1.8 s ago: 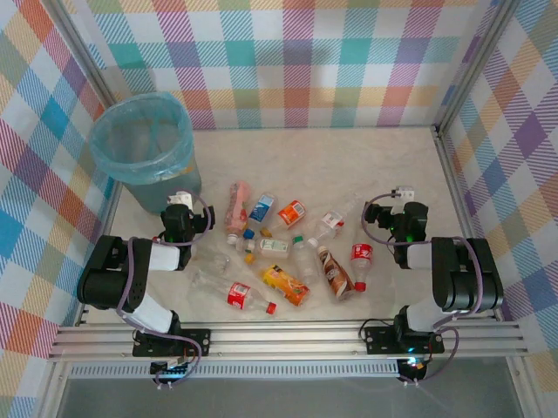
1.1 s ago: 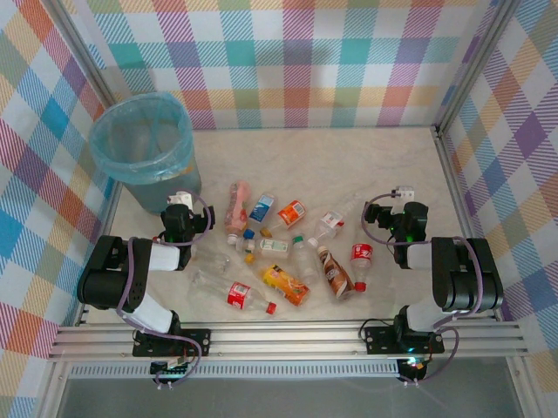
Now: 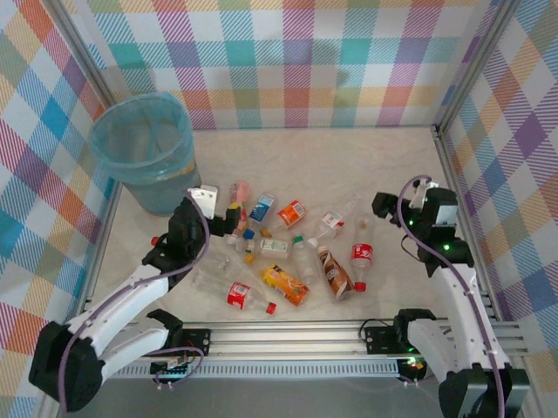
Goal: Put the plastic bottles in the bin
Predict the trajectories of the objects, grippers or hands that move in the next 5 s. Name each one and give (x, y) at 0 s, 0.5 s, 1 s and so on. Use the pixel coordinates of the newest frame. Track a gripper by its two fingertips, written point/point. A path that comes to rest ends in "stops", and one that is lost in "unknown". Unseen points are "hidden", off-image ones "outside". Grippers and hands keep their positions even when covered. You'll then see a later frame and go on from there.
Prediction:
clear bottle with red label and red cap: (362, 253) (362, 253) (362, 253) (362, 251) (366, 240) (363, 217) (346, 211) (331, 220) (318, 224) (306, 216) (285, 198)
robot's left gripper: (204, 197)/(234, 204) (248, 212)/(272, 227) (266, 217)/(289, 233) (269, 210)/(293, 226) (272, 201)/(297, 213) (297, 182)/(320, 189) (322, 196)/(342, 206) (315, 181)/(334, 193) (312, 183)/(328, 192) (298, 180)/(311, 185) (268, 163)/(284, 166)
robot's right gripper: (379, 197)/(406, 204) (359, 242)/(379, 251) (355, 253)/(378, 262) (350, 253)/(372, 261) (356, 246)/(372, 251) (352, 219)/(365, 221) (335, 225)/(341, 219) (324, 237)/(327, 230) (312, 244)/(316, 236) (306, 239)/(311, 228) (308, 226)/(319, 214)

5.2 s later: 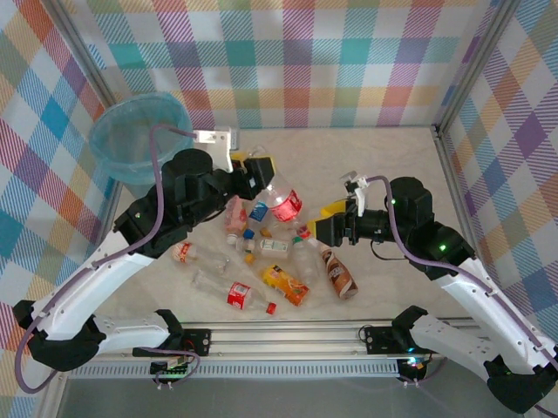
clear bottle with red label and red cap: (275, 189) (235, 134) (162, 100) (139, 117) (149, 146) (157, 160) stops
robot's left gripper: (252, 156)/(269, 157) (203, 104)/(224, 102) (124, 61)/(145, 53) (100, 93)/(119, 84) (134, 137)/(150, 131) (128, 129)/(154, 120) (119, 116)/(149, 106) (218, 176)/(245, 182) (277, 225)/(298, 241) (283, 208)/(306, 225) (279, 206)/(304, 222)
robot's right gripper: (309, 223)/(320, 212) (288, 201)/(299, 190) (222, 179)/(234, 168) (183, 192)/(198, 182) (195, 216)/(210, 207) (196, 208)/(212, 199) (219, 207)/(238, 196) (285, 223)/(310, 218) (321, 223)/(348, 230) (319, 218)/(345, 226) (323, 214)/(343, 222)

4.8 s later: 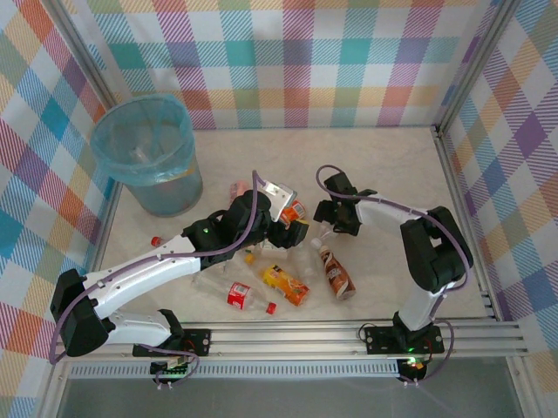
clear bottle with white cap and red-white label: (336, 218) (335, 207) (330, 189) (302, 186) (259, 212) (242, 219) (239, 215) (238, 215) (204, 167) (170, 119) (162, 129)
robot's left gripper: (281, 207)/(305, 223) (272, 202)/(299, 217) (260, 194)/(292, 206) (250, 162)/(284, 167) (222, 180)/(252, 180) (207, 189)/(232, 188) (211, 191)/(233, 190) (215, 194)/(236, 194) (198, 184)/(218, 181) (136, 103)/(162, 96) (95, 72)/(118, 64)
robot's right gripper: (322, 217)/(345, 226) (323, 210)/(341, 217) (324, 189)/(342, 195) (293, 189)/(307, 185) (253, 234)/(262, 217) (242, 239)/(251, 221) (239, 237)/(249, 219) (238, 236)/(247, 218) (236, 226)/(252, 200) (213, 188)/(230, 162) (176, 172)/(194, 156)

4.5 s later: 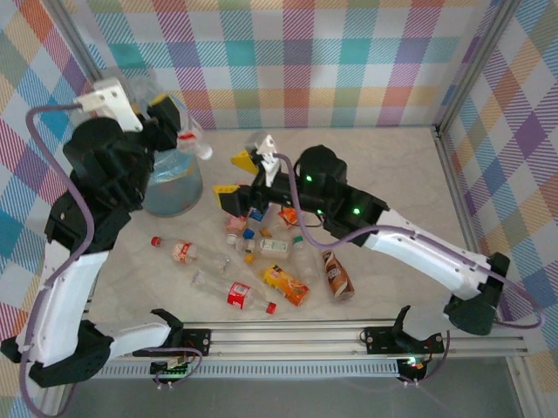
clear bottle with white cap and red-white label: (170, 119) (162, 129) (153, 138) (148, 146) (153, 151) (158, 155) stops
robot's left gripper: (137, 104)/(163, 98) (96, 71)/(119, 63) (109, 128)/(124, 116) (130, 138)/(148, 127) (134, 142)/(159, 130) (120, 131)/(146, 117) (166, 160)/(193, 156) (200, 228)/(226, 226) (189, 244)/(216, 237) (177, 240)/(206, 233) (170, 238)/(200, 231)
robot's right gripper: (214, 189)/(231, 163) (176, 172)/(194, 156) (163, 204)/(181, 188) (167, 213)/(184, 198) (170, 211)/(188, 196) (186, 209)/(206, 192) (252, 263)/(267, 240) (260, 302)/(272, 283) (244, 311)/(256, 290) (234, 311)/(245, 288) (233, 310)/(244, 288)

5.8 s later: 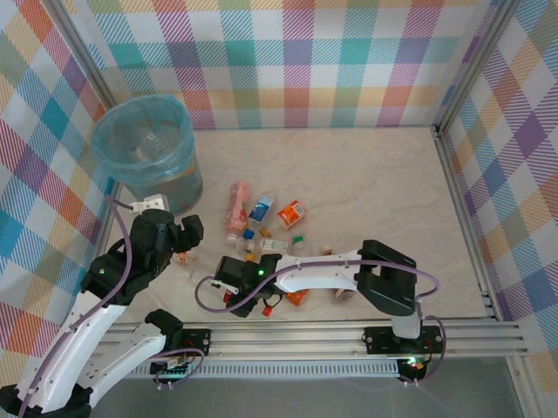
large clear cola bottle with red label: (228, 292) (229, 275) (263, 233) (277, 226) (271, 226) (261, 220) (206, 163) (149, 119) (106, 115) (122, 139) (132, 152)
robot's left gripper: (163, 228)/(193, 220) (159, 203)/(191, 197) (212, 198)/(236, 198) (246, 193)/(261, 194) (255, 197)/(269, 200) (248, 194)/(260, 196) (190, 148)/(210, 145) (100, 86)/(130, 78) (74, 88)/(101, 78) (105, 132)/(126, 123) (118, 150)/(148, 140)
robot's right gripper: (236, 307)/(244, 290) (241, 296)/(248, 278) (276, 252)/(285, 237) (280, 251)/(289, 234) (276, 255)/(283, 239) (271, 254)/(284, 230) (252, 225)/(273, 194) (189, 194)/(210, 168) (166, 190)/(185, 170) (160, 206)/(178, 189) (167, 217)/(185, 201)

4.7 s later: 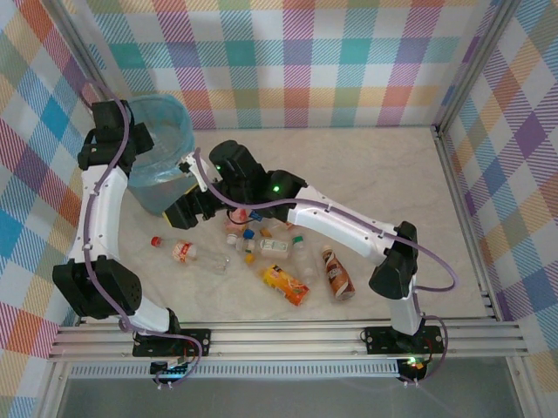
large clear cola bottle with red label: (129, 149) (134, 155) (138, 159) stops
orange-label bottle with yellow cap: (280, 280) (280, 280) (280, 280) (280, 280) (280, 280) (280, 280) (277, 281) (275, 282) (273, 271) (273, 246) (272, 233)
robot's left gripper: (115, 144)/(138, 135) (117, 147)/(147, 137) (109, 134)/(140, 123) (100, 120)/(132, 107) (167, 128)/(202, 127) (212, 186)/(242, 191) (208, 216)/(238, 216) (203, 213)/(234, 213) (194, 200)/(226, 198) (232, 193)/(254, 193) (250, 197)/(261, 196)
robot's right gripper: (166, 215)/(183, 200) (167, 217)/(185, 201) (167, 217)/(185, 201) (171, 216)/(190, 199) (214, 229)/(234, 210) (272, 277)/(293, 264) (264, 289)/(284, 274) (267, 291)/(283, 275) (263, 283)/(277, 270) (267, 252)/(281, 238) (265, 245)/(279, 231)

